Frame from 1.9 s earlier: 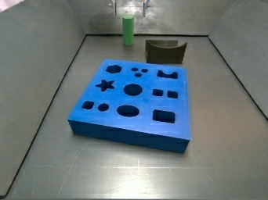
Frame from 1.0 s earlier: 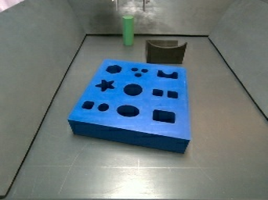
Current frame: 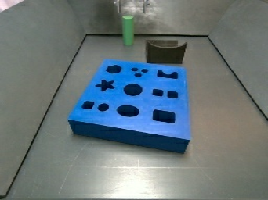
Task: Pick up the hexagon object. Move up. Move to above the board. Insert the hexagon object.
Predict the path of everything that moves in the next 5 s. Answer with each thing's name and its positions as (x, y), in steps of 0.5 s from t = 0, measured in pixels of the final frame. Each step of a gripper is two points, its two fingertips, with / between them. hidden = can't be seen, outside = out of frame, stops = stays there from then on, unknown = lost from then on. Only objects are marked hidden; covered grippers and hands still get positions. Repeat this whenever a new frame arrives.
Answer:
green hexagonal peg: (128, 30) (128, 30) (128, 30) (128, 30) (128, 30) (128, 30) (128, 30) (125, 30) (123, 30) stops
gripper: (144, 14)/(121, 14) (144, 20)/(122, 20) (142, 22)/(120, 22) (143, 25)/(122, 24) (140, 30)/(119, 29) (137, 34)/(116, 32) (135, 37)/(115, 36) (135, 36)/(114, 34) (129, 36)/(120, 35) stops

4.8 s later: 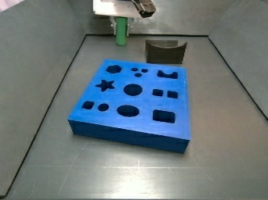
green hexagonal peg: (121, 30) (122, 27) (123, 24) (123, 20) (124, 17) (124, 15) stops
gripper: (127, 36)/(117, 35) (128, 32)/(119, 31) (128, 30)/(119, 29) (129, 25)/(119, 24) (130, 21)/(120, 21) stops

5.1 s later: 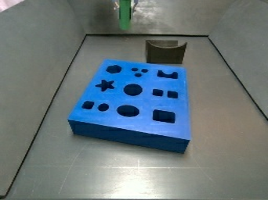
green hexagonal peg: (125, 14) (125, 14) (126, 9) (130, 7) (134, 4) hidden hidden hidden hidden hidden hidden
gripper: (131, 20)/(121, 19) (131, 20)/(121, 19) (134, 11)/(123, 10) (138, 6)/(125, 5) outside outside outside outside outside outside outside

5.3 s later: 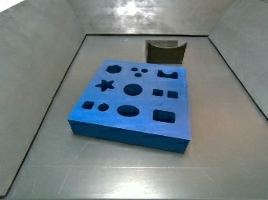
green hexagonal peg: hidden hidden hidden (134, 10) (134, 11) (133, 12) (132, 14) (131, 16) (125, 18) (116, 22) (117, 22)
gripper: outside outside outside (145, 5)/(127, 4) (144, 9)/(126, 9) (142, 10)/(126, 11) (142, 13)/(125, 15) (141, 18)/(124, 19) (134, 23)/(118, 23) (126, 30)/(110, 30) (126, 30)/(110, 31)

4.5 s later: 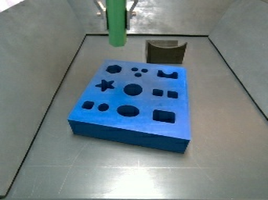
green hexagonal peg: (116, 22) (117, 22) (118, 22) (122, 23) (115, 29) (111, 33) stops
gripper: (126, 30)/(110, 30) (126, 30)/(110, 31) (127, 30)/(111, 30) (131, 31)/(116, 32) (124, 39)/(108, 39) (120, 42)/(105, 43) (118, 45)/(103, 46) (121, 43)/(106, 44) (123, 42)/(107, 43) (121, 43)/(106, 44) (120, 43)/(105, 44)

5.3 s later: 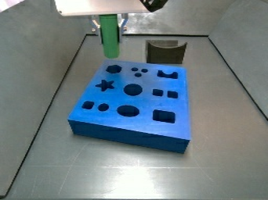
green hexagonal peg: (110, 35) (107, 39) (105, 42) (103, 42) (106, 41) (112, 37) (115, 36) (115, 35) stops
gripper: (119, 43)/(105, 44) (116, 48)/(102, 50) (114, 49)/(99, 51) (113, 50)/(98, 51) (113, 50)/(98, 50) (125, 44)/(110, 46) (124, 43)/(109, 46) (126, 42)/(111, 44) (125, 42)/(110, 45) stops

